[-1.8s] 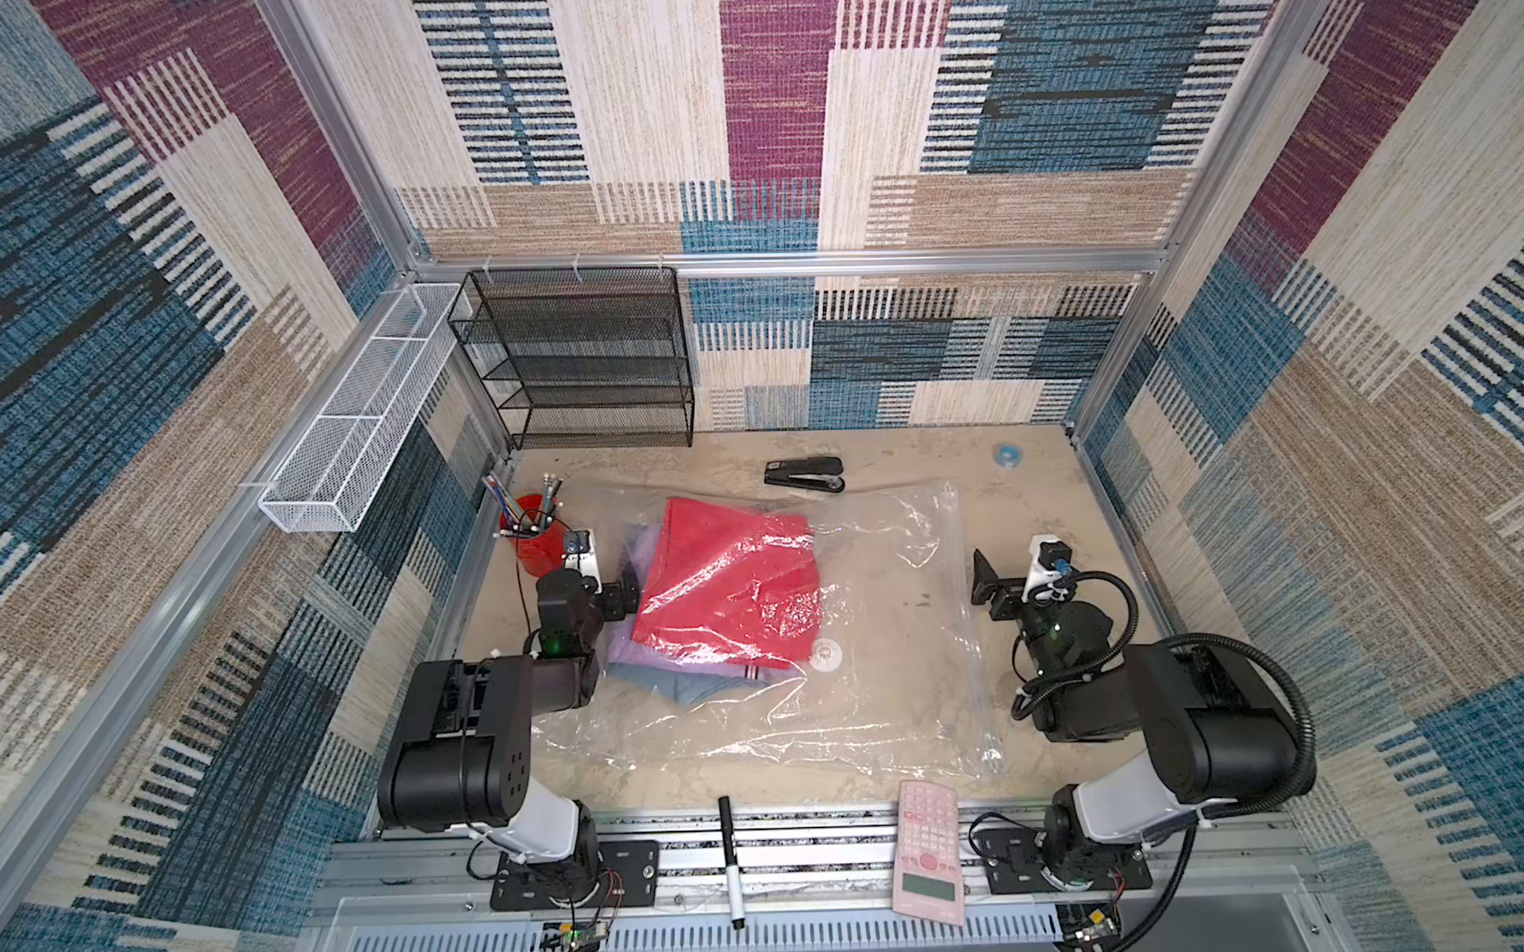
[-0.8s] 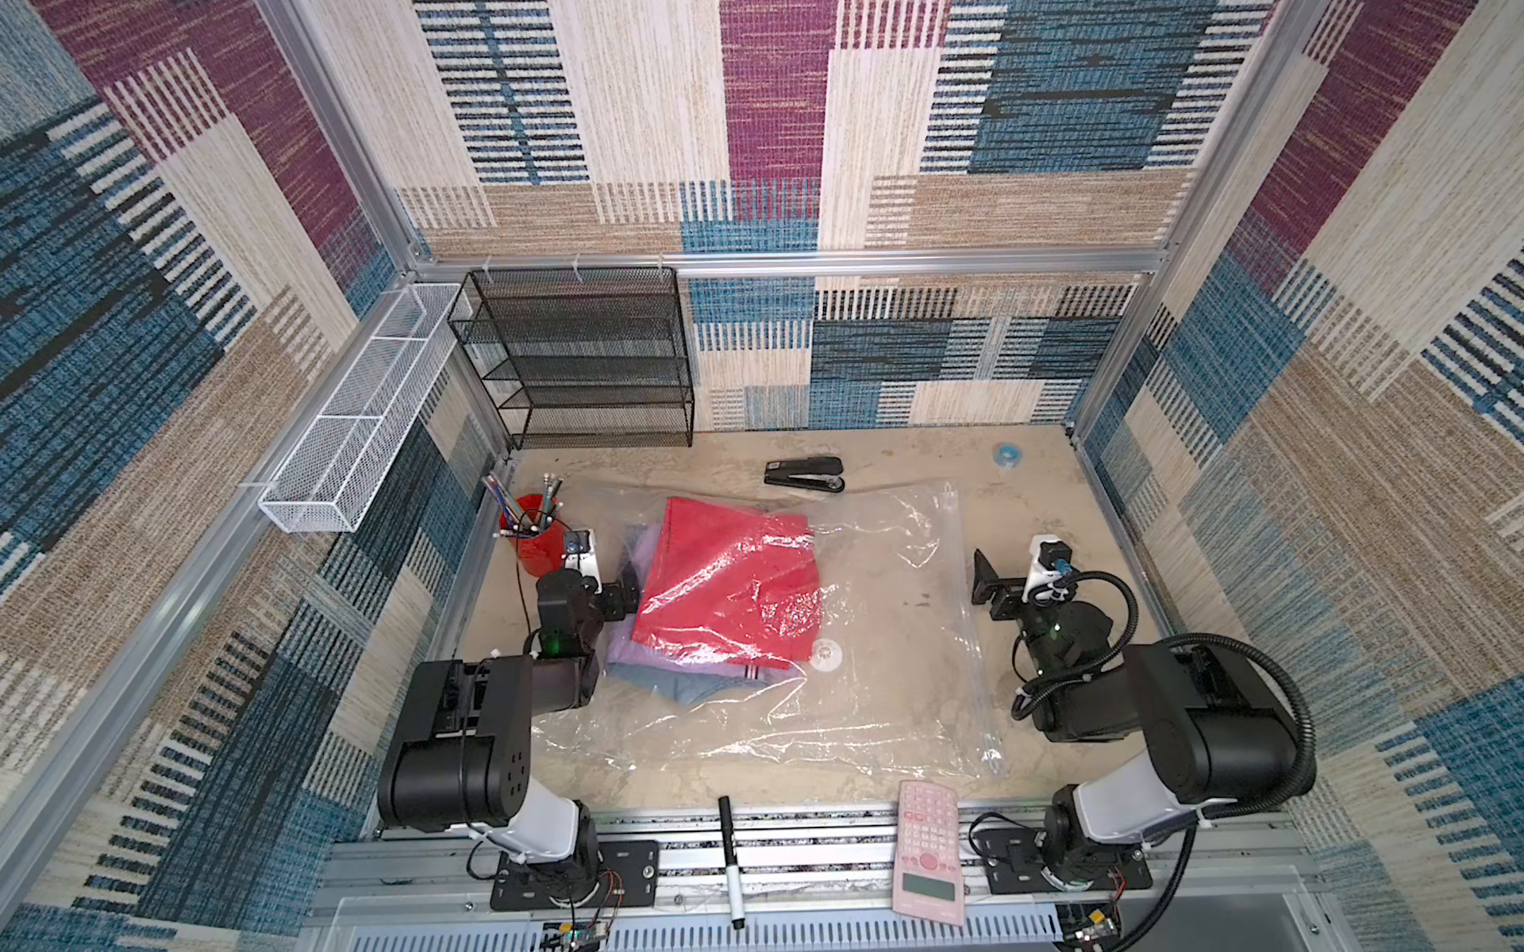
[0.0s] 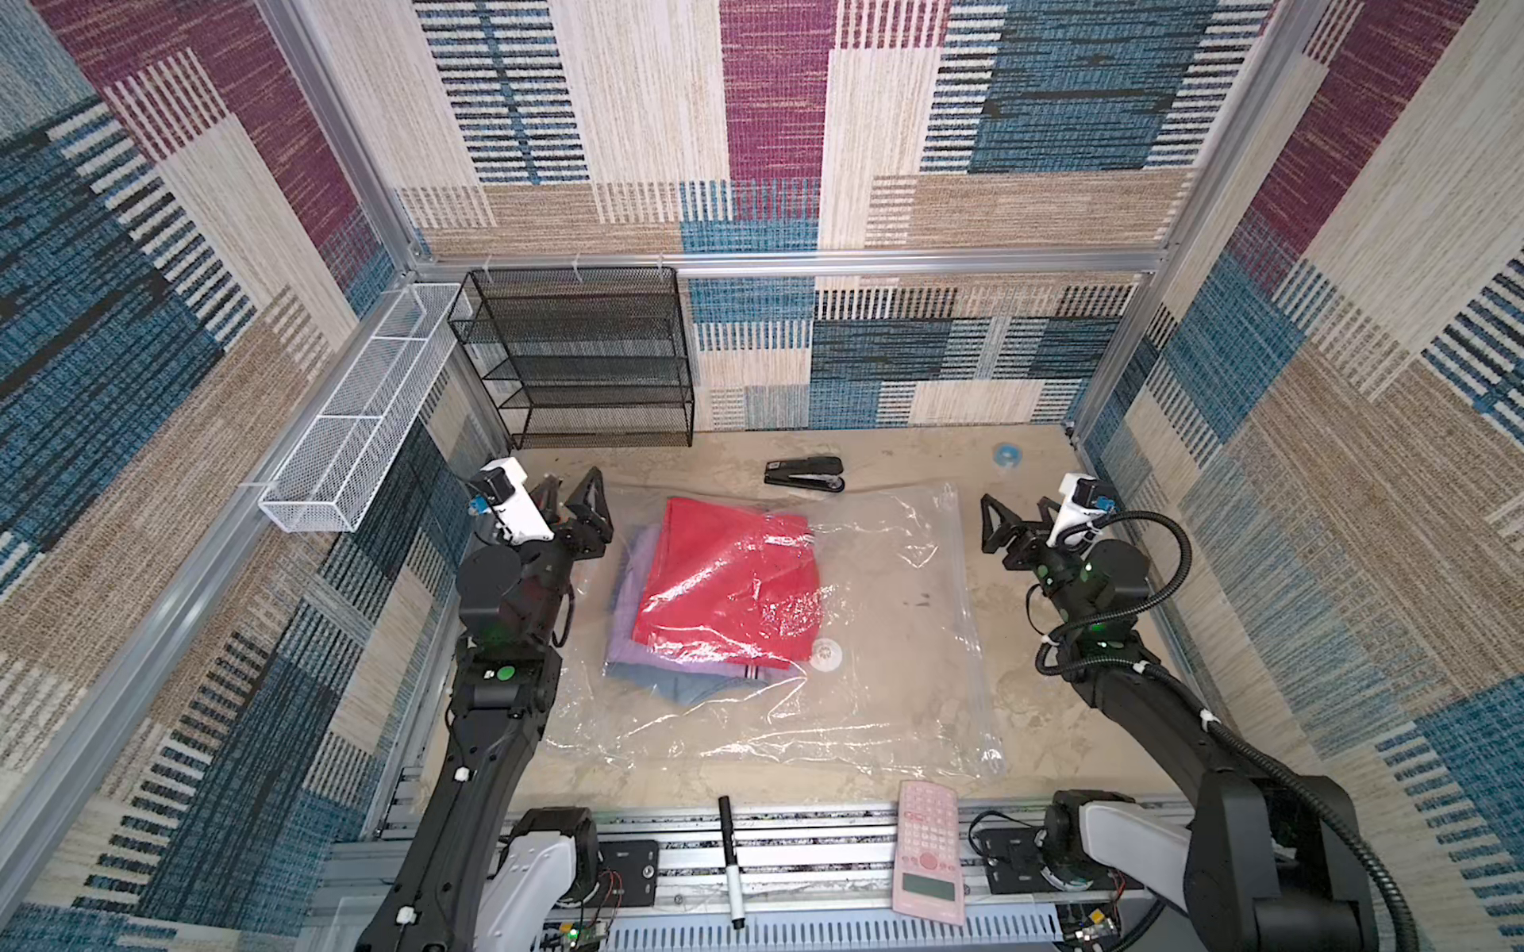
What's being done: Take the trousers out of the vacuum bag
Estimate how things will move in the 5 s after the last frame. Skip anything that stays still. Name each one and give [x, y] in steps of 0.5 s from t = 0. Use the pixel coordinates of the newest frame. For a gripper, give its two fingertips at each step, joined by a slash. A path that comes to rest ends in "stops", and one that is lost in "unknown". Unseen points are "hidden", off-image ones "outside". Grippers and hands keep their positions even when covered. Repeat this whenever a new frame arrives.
robot's left gripper: [557, 480]/[599, 472] [730, 511]/[759, 516] [795, 546]/[826, 555] [825, 558]/[856, 571] [854, 570]/[884, 585] [909, 534]/[941, 547] [880, 595]/[916, 613] [921, 611]/[967, 628] [931, 588]/[974, 597] [942, 591]/[946, 592] [944, 591]/[988, 601]
robot's right gripper: [987, 498]/[1041, 501] [952, 542]/[975, 547] [950, 557]/[975, 565] [948, 580]/[961, 586] [945, 574]/[946, 574] [920, 564]/[921, 564] [918, 551]/[919, 551] [915, 521]/[915, 520] stops

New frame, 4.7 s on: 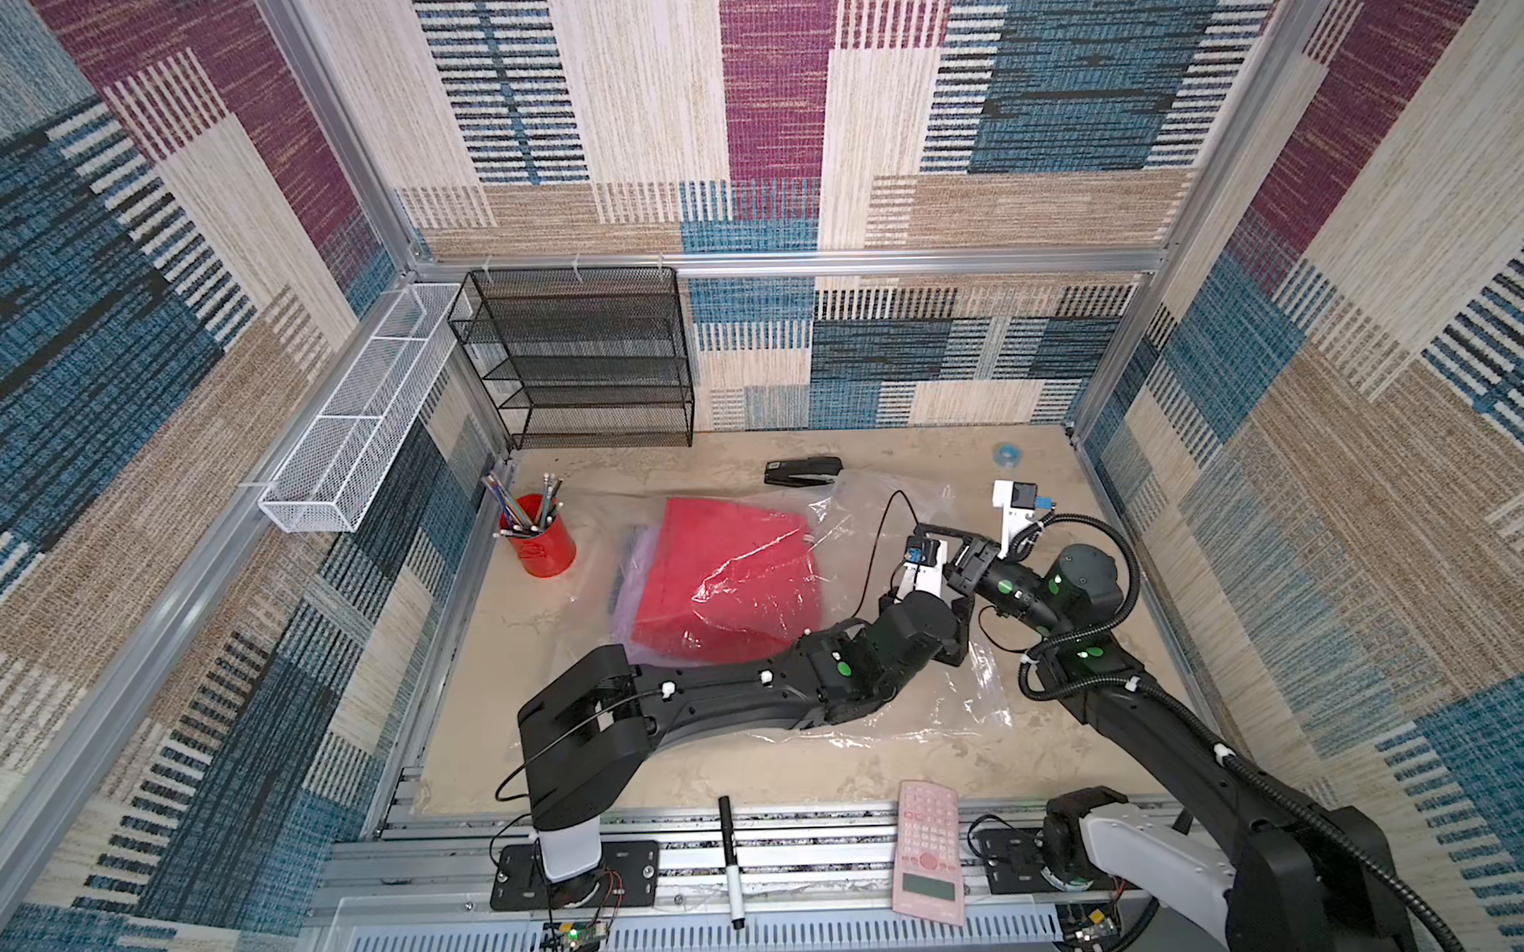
robot's left gripper: [935, 591]/[973, 600] [960, 584]/[972, 586] [932, 594]/[934, 595] [898, 606]/[944, 629] [897, 603]/[946, 610] [883, 603]/[933, 604] [836, 595]/[881, 604] [859, 523]/[904, 530] [867, 575]/[913, 588] [890, 596]/[916, 607] [893, 596]/[895, 596]
robot's right gripper: [916, 528]/[916, 529] [923, 526]/[924, 526] [925, 526]/[925, 526] [896, 548]/[896, 547] [876, 552]/[876, 552] [878, 547]/[878, 546] [891, 557]/[892, 557] [880, 619]/[880, 618] [883, 624]/[883, 623] [883, 626]/[884, 625] [880, 628]/[895, 617]

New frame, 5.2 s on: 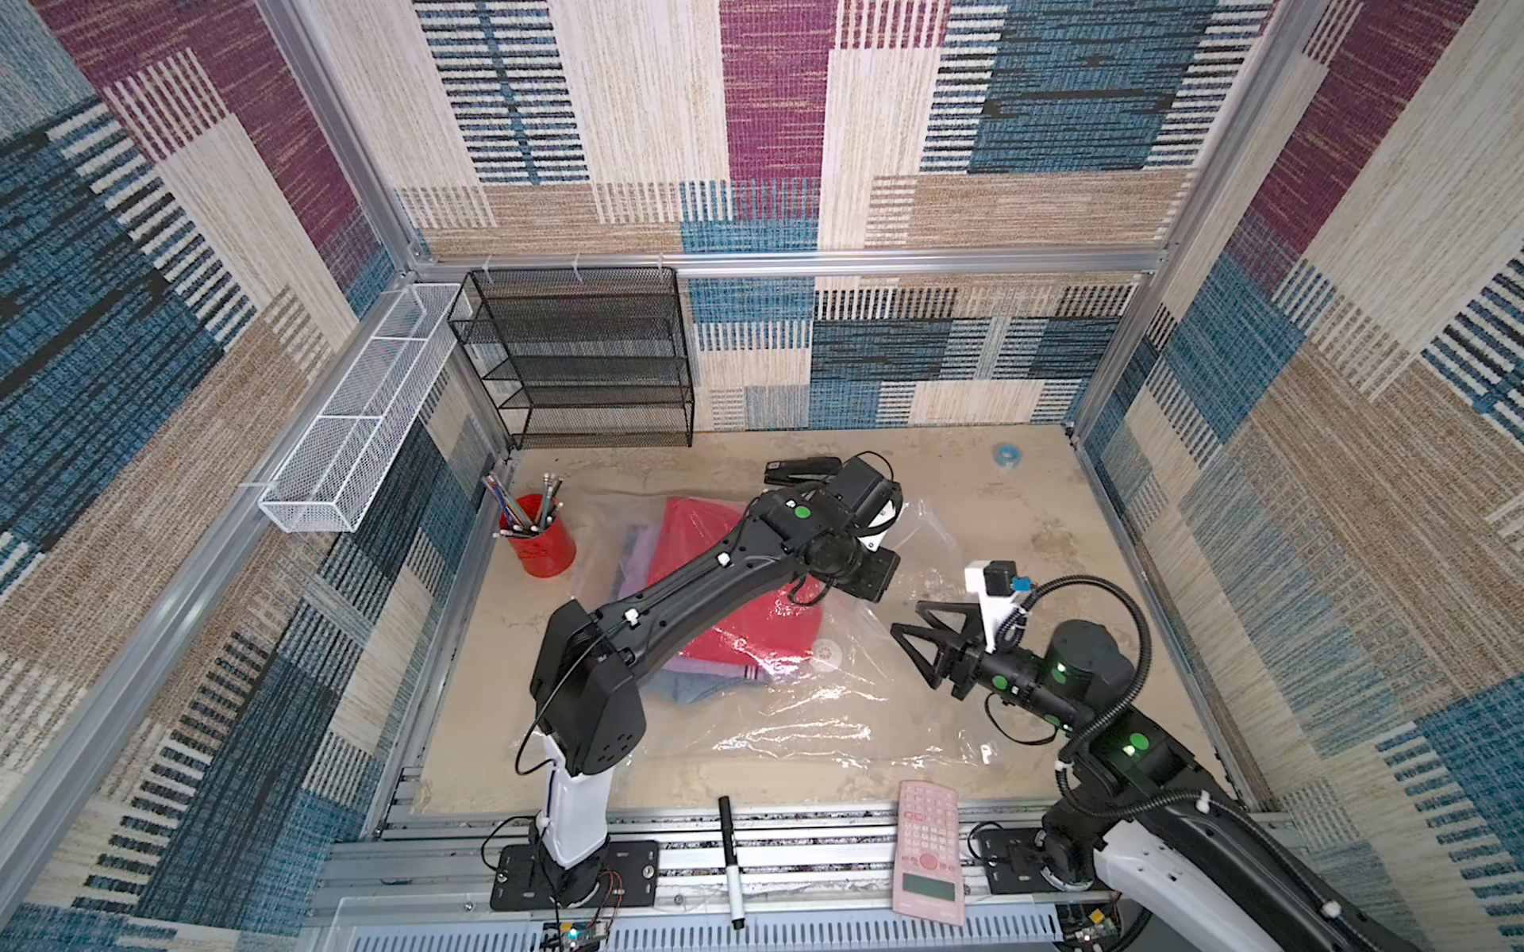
robot's left gripper: [877, 582]/[879, 582] [848, 578]/[850, 579] [847, 585]/[849, 586] [864, 568]/[865, 568] [880, 557]/[881, 558] [905, 546]/[906, 547] [915, 544]/[917, 545] [913, 546]/[915, 547] [918, 549]/[920, 550] stops
robot's right gripper: [893, 628]/[916, 608] [911, 605]/[927, 602] [891, 599]/[899, 598] [859, 596]/[864, 601] [829, 593]/[839, 601] [816, 600]/[828, 613] [811, 596]/[821, 608] [818, 591]/[833, 602] [802, 587]/[815, 597] [799, 590]/[807, 597] [796, 593]/[801, 600]

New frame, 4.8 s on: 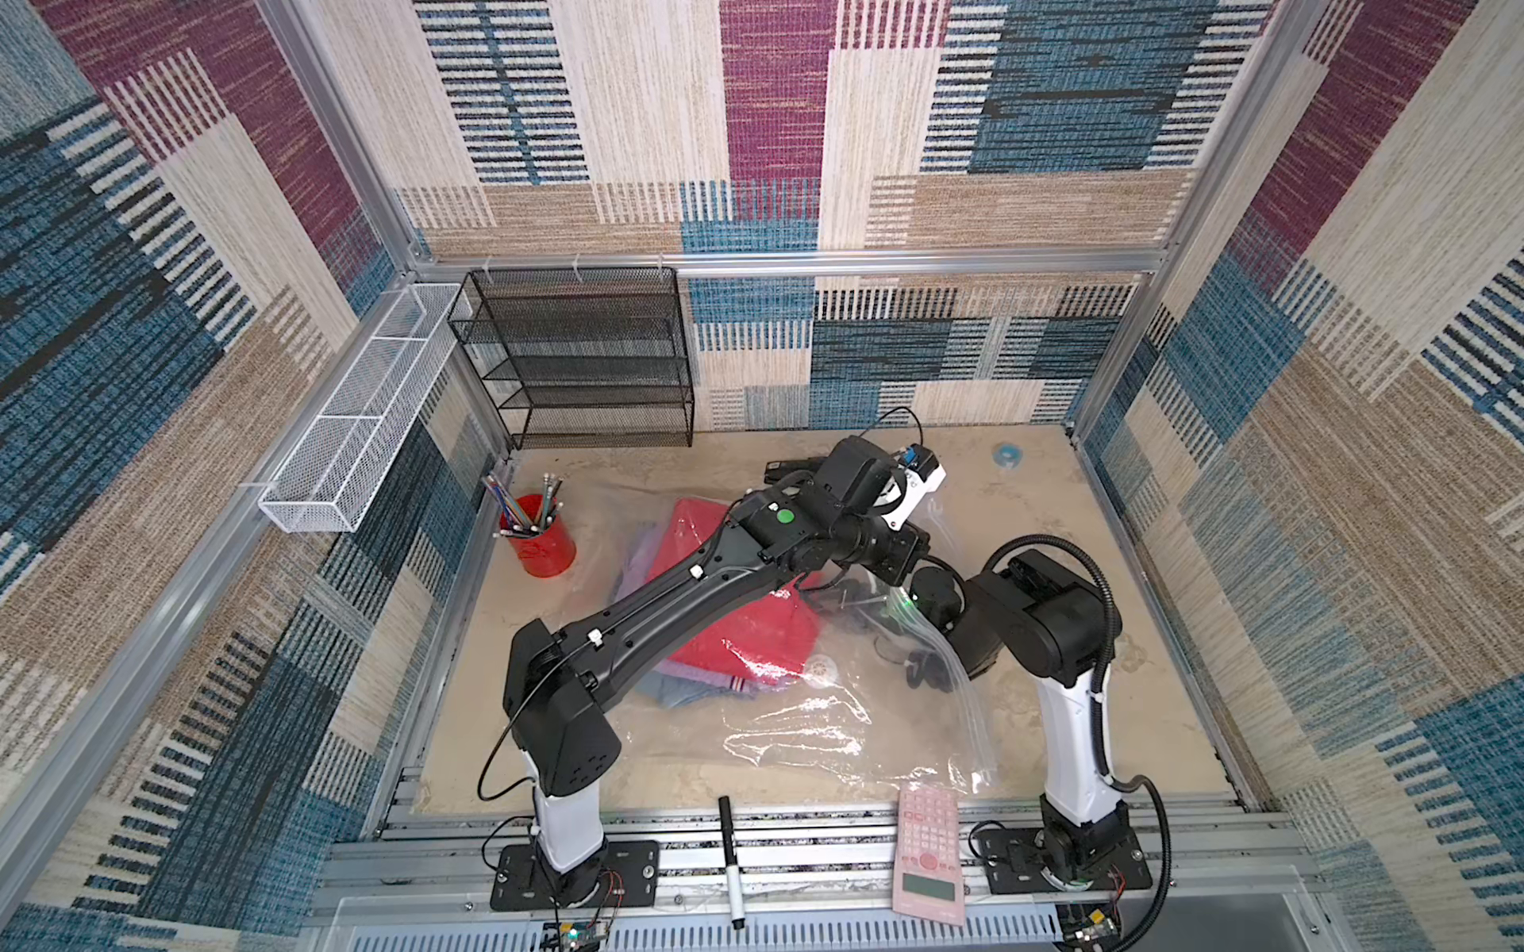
red folded trousers: [731, 588] [726, 588] [713, 588] [716, 588] [740, 586] [743, 590] [769, 588] [779, 602] [762, 601] stops
clear plastic vacuum bag: [769, 628] [767, 628] [766, 626] [770, 628] [791, 627] [798, 626] [819, 624] stops
lilac folded garment: [707, 602] [702, 602] [691, 602] [694, 602] [715, 602] [719, 602] [741, 602] [745, 609] [734, 611] stops
blue folded garment: [698, 626] [693, 626] [682, 626] [685, 626] [704, 623] [707, 624] [726, 626] [731, 633] [719, 638] stops
robot's right gripper: [800, 594]/[805, 602] [786, 590]/[790, 598] [768, 586]/[773, 590] [765, 587]/[766, 588] [812, 580]/[813, 581] [799, 589]/[800, 590] [827, 581]/[828, 582] [839, 608]/[840, 610] [824, 604]/[828, 612] [825, 586]/[841, 597] [814, 602]/[833, 612]

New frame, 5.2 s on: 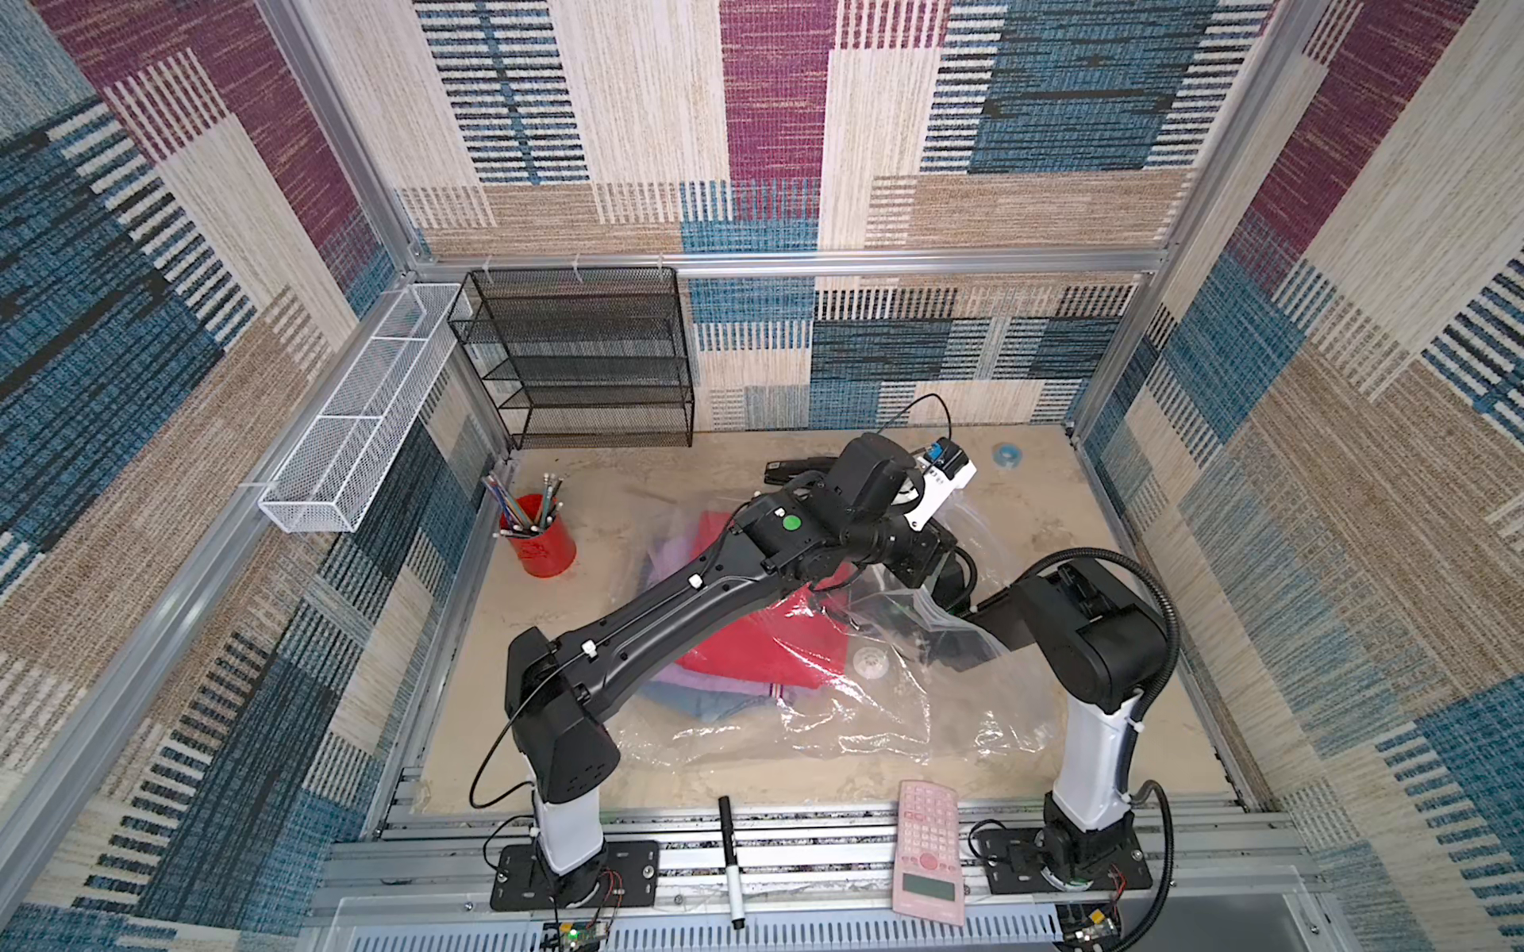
red folded trousers: [760, 600] [759, 600] [756, 600] [758, 600] [787, 606] [819, 622] [856, 616] [893, 609] [893, 606] [929, 597] [964, 566]
robot's left gripper: [953, 544]/[954, 545] [954, 543]/[956, 544] [954, 543]/[956, 545] [954, 543]/[955, 544] [944, 534]/[945, 535] [931, 527]/[932, 528] [920, 531]/[922, 533] [951, 526]/[952, 527] [958, 549]/[959, 550] [946, 550]/[948, 551] [928, 541]/[929, 542]
robot's right gripper: [810, 603]/[825, 612] [811, 598]/[814, 608] [790, 599]/[792, 609] [791, 609]/[792, 611] [824, 593]/[824, 595] [863, 602]/[864, 603] [916, 598]/[919, 599] [916, 589]/[919, 590] [913, 582]/[919, 582] [948, 580]/[954, 580] [984, 561]/[990, 562]

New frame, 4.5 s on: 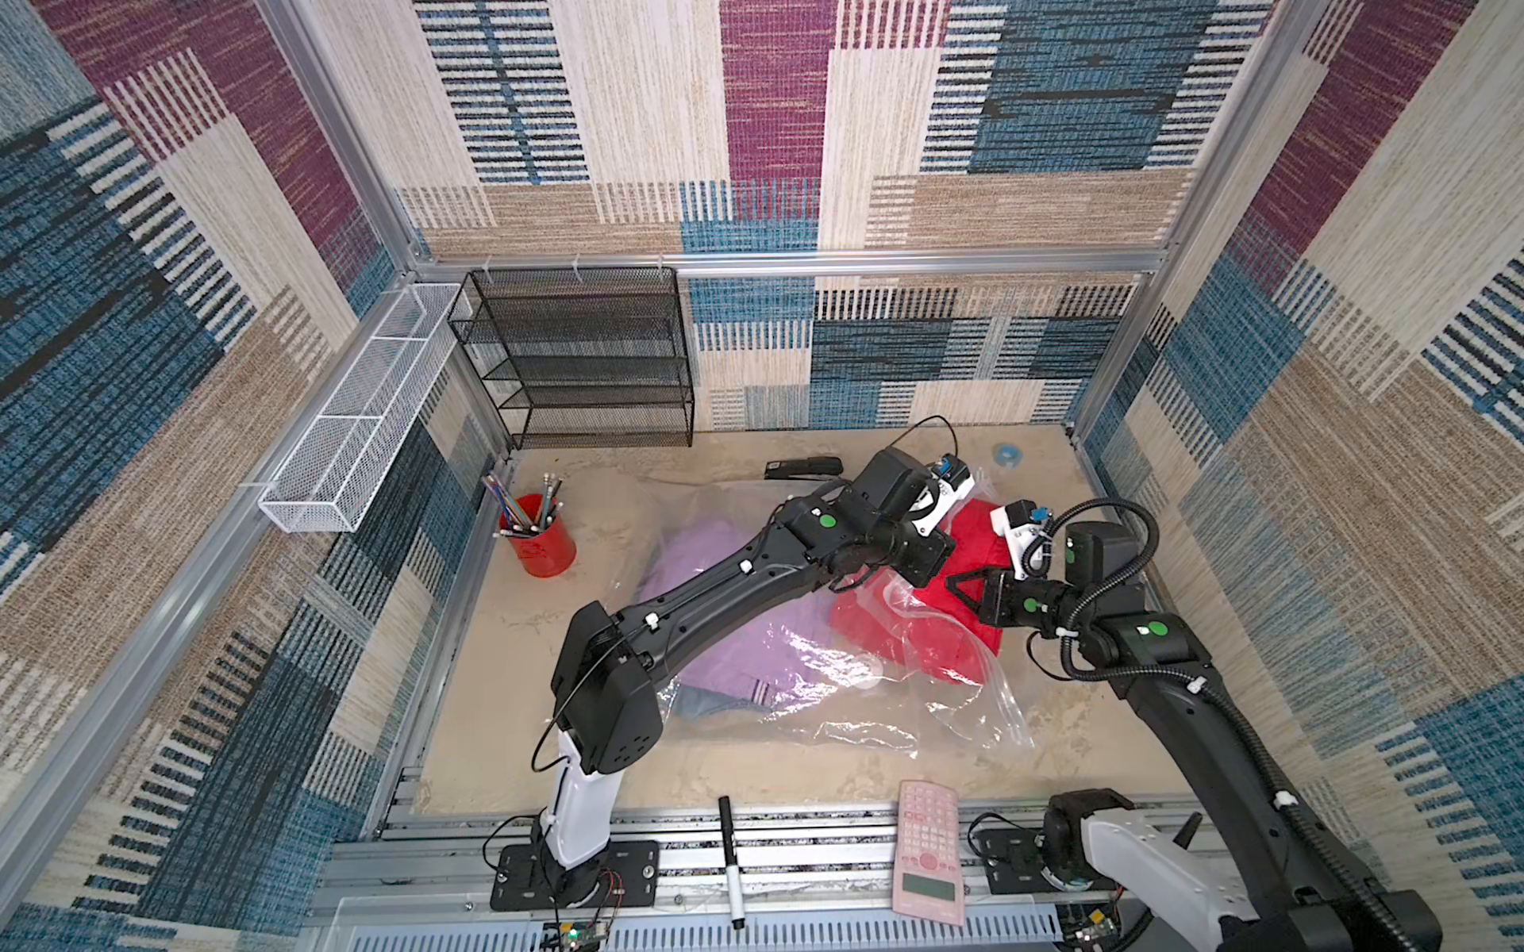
red folded trousers: [929, 597] [964, 566] [994, 546] [1002, 539] [1031, 521] [1063, 503] [1046, 526] [1025, 548] [992, 559] [996, 545] [1006, 533]
robot's left gripper: [946, 550]/[948, 551] [928, 541]/[929, 542] [923, 537]/[924, 538] [935, 531]/[936, 532] [905, 539]/[906, 540] [858, 547]/[859, 547] [811, 551]/[812, 551] [798, 539]/[799, 540] [804, 532]/[806, 532] stops
robot's right gripper: [948, 580]/[954, 580] [984, 561]/[990, 562] [1020, 544]/[1028, 545] [999, 534]/[1005, 534] [1069, 506]/[1078, 507] [1063, 499]/[1072, 502] [1088, 482]/[1095, 486] [1033, 545]/[1039, 548] [1009, 590]/[1012, 595] [1015, 572]/[1018, 578] [1020, 539]/[1030, 565]

